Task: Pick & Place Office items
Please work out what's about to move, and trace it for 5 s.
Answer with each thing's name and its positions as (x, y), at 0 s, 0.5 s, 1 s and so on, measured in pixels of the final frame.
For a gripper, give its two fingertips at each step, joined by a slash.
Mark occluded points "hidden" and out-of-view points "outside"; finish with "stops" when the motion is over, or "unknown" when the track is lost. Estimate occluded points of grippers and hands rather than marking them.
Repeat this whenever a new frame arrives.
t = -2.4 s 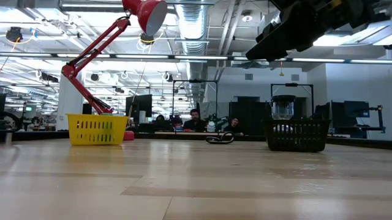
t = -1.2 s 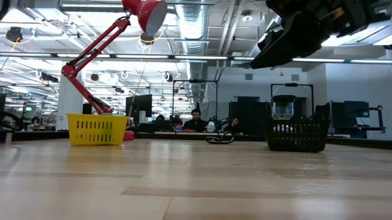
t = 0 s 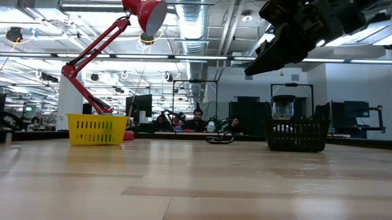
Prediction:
hourglass with green sand: hidden hidden hidden hidden hidden hidden hidden hidden (36, 94) (120, 102) (138, 110)
robot's left gripper: outside outside outside outside outside outside outside outside (46, 86)/(42, 72) (131, 95)/(136, 83) (137, 102)/(144, 92)

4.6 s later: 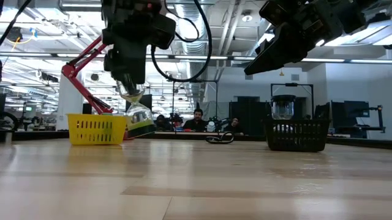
hourglass with green sand: (135, 103) (138, 112) (141, 115) (144, 118) stops
robot's left gripper: (134, 96)/(139, 85) (137, 106)/(144, 98) (138, 111)/(146, 102) (142, 104)/(151, 94) (150, 50)/(156, 37) (139, 36)/(143, 28) (125, 55)/(128, 47) (124, 51)/(126, 42) (124, 50)/(127, 40) stops
robot's right gripper: (250, 70)/(245, 73) (250, 70)/(245, 73) (250, 69)/(245, 72) (250, 69)/(245, 72) (239, 64)/(235, 68) (188, 66)/(187, 75) (150, 79)/(159, 87) (142, 74)/(151, 83) (136, 62)/(145, 71) (137, 70)/(145, 77) (138, 89)/(146, 95)

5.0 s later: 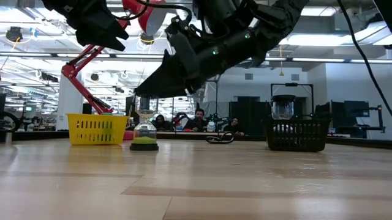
hourglass with green sand: (146, 119) (146, 119) (148, 119) (151, 119) (155, 119) (166, 119) (204, 112) (247, 89) (289, 87) (312, 90) (306, 101)
robot's right gripper: (138, 89)/(146, 95) (140, 91)/(147, 96) (141, 92)/(148, 97) (143, 95)/(149, 99) (151, 92)/(157, 97) (160, 93)/(165, 99) (194, 87)/(196, 92) (241, 58)/(239, 65) (299, 50)/(297, 55) (299, 71)/(302, 72) (290, 78)/(294, 80)

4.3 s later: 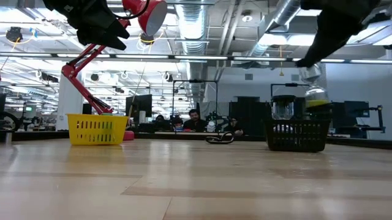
hourglass with green sand: (314, 86) (309, 97) (303, 108) (297, 119) (296, 120) (294, 121) stops
black plastic basket: (296, 135) (293, 135) (290, 135) (287, 136) (281, 135) (277, 135) stops
black-capped hourglass: (284, 122) (282, 122) (280, 122) (278, 122) (275, 122) stops
robot's left gripper: (126, 48)/(129, 37) (127, 47)/(129, 37) (127, 47)/(129, 37) (127, 47)/(130, 36) (127, 46)/(130, 36) (127, 46)/(130, 35) (127, 46)/(130, 35) (127, 46)/(130, 35) (128, 45)/(131, 34) (150, 41)/(154, 27) (200, 107)/(210, 101)
robot's right gripper: (304, 64)/(306, 66) (292, 80)/(296, 81) (288, 87)/(294, 88) (289, 98)/(296, 98) (297, 104)/(302, 103) (296, 109)/(300, 108) (291, 91)/(293, 92) (306, 74)/(302, 80) (310, 115)/(310, 115) (305, 117)/(305, 117) (305, 117)/(305, 117)

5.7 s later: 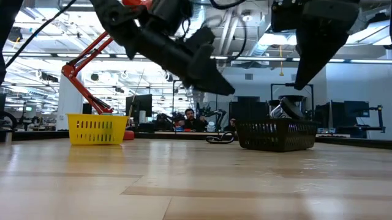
hourglass with green sand: (292, 122) (292, 122) (292, 122) (291, 122) (290, 122) (286, 120) (277, 120) (264, 119) (260, 119) stops
black plastic basket: (277, 135) (277, 135) (277, 135) (277, 135) (277, 134) (279, 135) (277, 134) (260, 134) stops
black-capped hourglass: (273, 122) (273, 122) (273, 122) (272, 122) (271, 122) (264, 121) (254, 121) (238, 120) stops
black-capped hourglass: (279, 123) (279, 123) (279, 123) (279, 123) (279, 123) (285, 123) (284, 122) (271, 121) (266, 122) stops
robot's left gripper: (230, 94)/(235, 92) (236, 112)/(239, 110) (240, 113)/(244, 111) (238, 120)/(243, 118) (235, 124)/(239, 122) (237, 123)/(238, 123) (233, 122)/(233, 122) (216, 113)/(216, 113) (206, 107)/(206, 107) (223, 82)/(223, 82) (224, 82)/(227, 79)
robot's right gripper: (297, 89)/(297, 89) (299, 89)/(299, 89) (301, 89)/(301, 89) (303, 90)/(303, 90) (302, 90)/(302, 90) (303, 90)/(303, 90) (303, 90)/(303, 90) (313, 90)/(313, 90) (325, 93)/(325, 93) (315, 92)/(315, 92) (324, 101)/(324, 101)

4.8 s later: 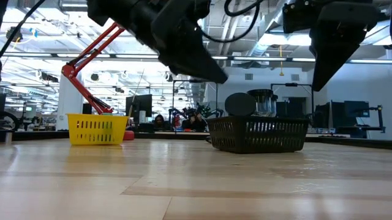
hourglass with green sand: (260, 119) (260, 119) (260, 119) (235, 119) (228, 119) stops
black plastic basket: (258, 134) (258, 134) (258, 134) (236, 134) (231, 134) stops
black-capped hourglass: (236, 120) (236, 120) (236, 120) (209, 120) (204, 119) stops
black-capped hourglass: (266, 122) (266, 122) (266, 122) (249, 120) stops
robot's left gripper: (225, 82)/(226, 81) (221, 77)/(224, 72) (175, 3)/outside outside (139, 3)/outside (165, 33)/(162, 20) (190, 83)/(196, 78) (191, 91)/(202, 83) (191, 94)/(203, 84) (197, 110)/(212, 102) (197, 110)/(213, 103)
robot's right gripper: (314, 91)/(314, 91) (317, 120)/(317, 120) (297, 125)/(297, 125) (279, 124)/(279, 124) (273, 111)/(273, 111) (264, 48)/(264, 48) (258, 64)/(258, 64) (248, 60)/(248, 60) (246, 78)/(246, 78) (246, 79)/(246, 79) (249, 81)/(249, 81)

